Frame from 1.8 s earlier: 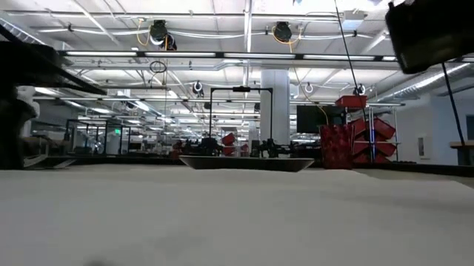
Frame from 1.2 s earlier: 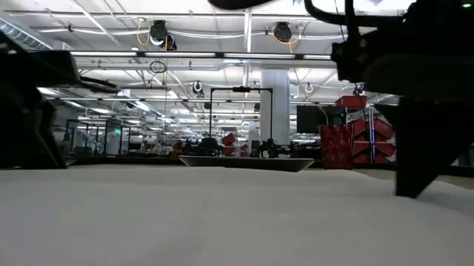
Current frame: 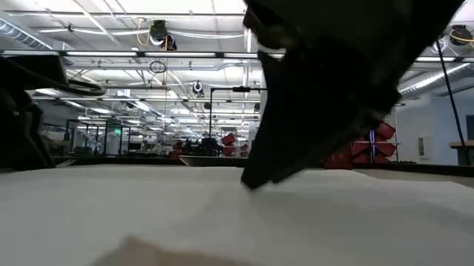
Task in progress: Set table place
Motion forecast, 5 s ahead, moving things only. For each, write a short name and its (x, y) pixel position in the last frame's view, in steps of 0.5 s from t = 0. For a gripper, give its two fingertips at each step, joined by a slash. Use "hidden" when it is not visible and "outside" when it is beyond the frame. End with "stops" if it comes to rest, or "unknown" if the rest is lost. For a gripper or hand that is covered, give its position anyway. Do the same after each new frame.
robot's left gripper: (45, 179)/(39, 184) (52, 148)/(42, 144) (32, 182)/(19, 184) (12, 186)/outside outside (13, 166)/outside (20, 181)/(1, 184) outside outside outside outside
robot's right gripper: (253, 188)/(273, 183) (221, 131)/(244, 133) (219, 179)/(240, 176) (269, 163)/(288, 158) (291, 177)/(310, 171) (266, 183)/(289, 178) (288, 106)/(311, 118) (210, 54)/(261, 94) (184, 141)/(269, 164) (231, 226)/(317, 234) (281, 243)/(310, 244)

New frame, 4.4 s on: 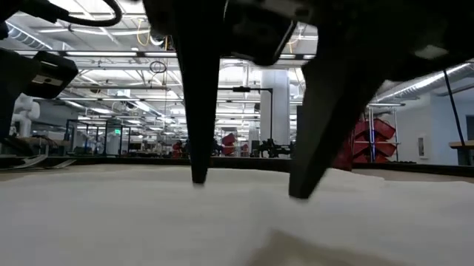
white cloth napkin: (237, 218) (237, 218) (237, 218) (237, 218) (237, 218) (252, 191) (249, 197) (241, 212) (237, 218) (237, 215) (237, 213)
robot's right gripper: (219, 191)/(303, 203) (266, 241)/(320, 244) (292, 221)/(297, 222) (240, 171)/(333, 186) (271, 235)/(299, 237) (291, 107)/(297, 108) (238, 147)/(293, 153) (240, 182)/(263, 180) (260, 165)/(261, 165) (232, 162)/(262, 163) (251, 177)/(253, 177)

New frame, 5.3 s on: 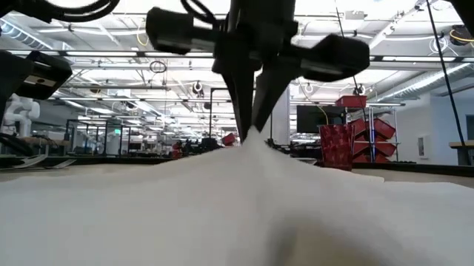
white cloth napkin: (237, 211) (237, 215) (237, 216) (237, 216) (237, 216) (237, 216) (243, 214) (267, 204) (271, 203) stops
robot's left gripper: outside outside outside outside (5, 123)/outside (15, 113)/outside (68, 91)/(29, 86) (195, 70)/(173, 65) (273, 117)/(240, 126) (285, 173)/(249, 189) (295, 156)/(261, 174)
robot's right gripper: (250, 142)/(251, 142) (211, 134)/(257, 146) (227, 165)/(274, 175) (232, 131)/(336, 165) (223, 234)/(309, 252) (228, 241)/(272, 251) (307, 189)/(307, 189) (418, 155)/(418, 155) (394, 152)/(394, 152) (392, 152)/(392, 152) (388, 152)/(388, 152)

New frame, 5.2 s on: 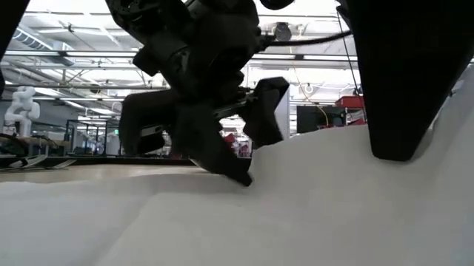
white cloth napkin: (274, 202) (274, 202) (280, 189) (283, 145) (224, 91) (70, 77) (42, 84) (41, 89) (59, 92) (56, 84) (53, 76)
robot's left gripper: (288, 162)/(251, 179) (279, 170)/(256, 182) (274, 173)/(273, 174) (252, 46)/(252, 46) outside outside outside outside outside outside outside
robot's right gripper: (389, 152)/(389, 152) (388, 152)/(388, 152) (383, 152)/(383, 152) (354, 8)/(354, 8) outside outside outside outside outside outside outside

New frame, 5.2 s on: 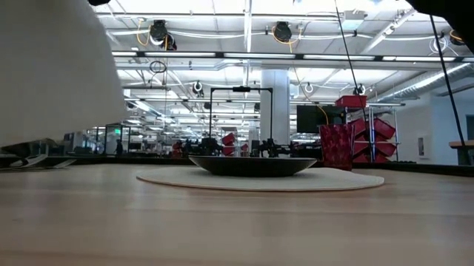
white cloth napkin: (52, 72) (82, 86) (112, 99) (252, 127) (300, 166) (299, 183) (294, 195) (289, 207) stops
robot's left gripper: outside outside (215, 42)/(215, 42) (286, 56)/(286, 56) (322, 100)/(322, 100) (341, 82)/(343, 79) (236, 77)/(226, 73) (158, 124)/(145, 119) (141, 136)/(125, 133) (152, 124)/(138, 120) (159, 119)/(146, 115)
robot's right gripper: outside outside outside (422, 69)/(422, 69) outside outside outside (273, 85)/(288, 85) (368, 95)/(369, 93) (367, 164)/(364, 164) (376, 164)/(372, 166)

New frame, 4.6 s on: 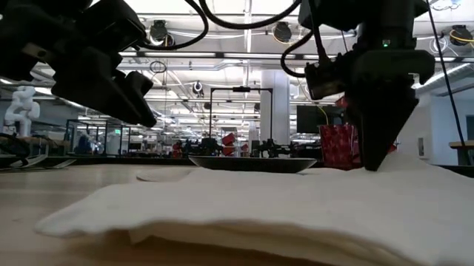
white cloth napkin: (289, 207) (289, 207) (290, 208) (302, 207) (332, 205) (363, 200) (403, 187) (416, 185) (412, 190) (400, 196) (400, 203)
robot's left gripper: (153, 124)/(139, 120) (159, 119)/(146, 115) (159, 119)/(147, 115) (159, 119)/(147, 115) (159, 119)/(147, 115) (158, 119)/(146, 115) (160, 116)/(149, 112) (160, 117)/(148, 112) (188, 117)/(178, 112) (200, 121)/(181, 115) (286, 180)/(273, 189)
robot's right gripper: (370, 169)/(366, 170) (382, 170)/(377, 171) (386, 172)/(383, 172) (389, 172)/(386, 172) (373, 150)/(373, 150) (401, 167)/(401, 167) (450, 154)/(450, 154) outside (385, 130)/(387, 135) (379, 209)/(369, 205) (345, 96)/(345, 111)

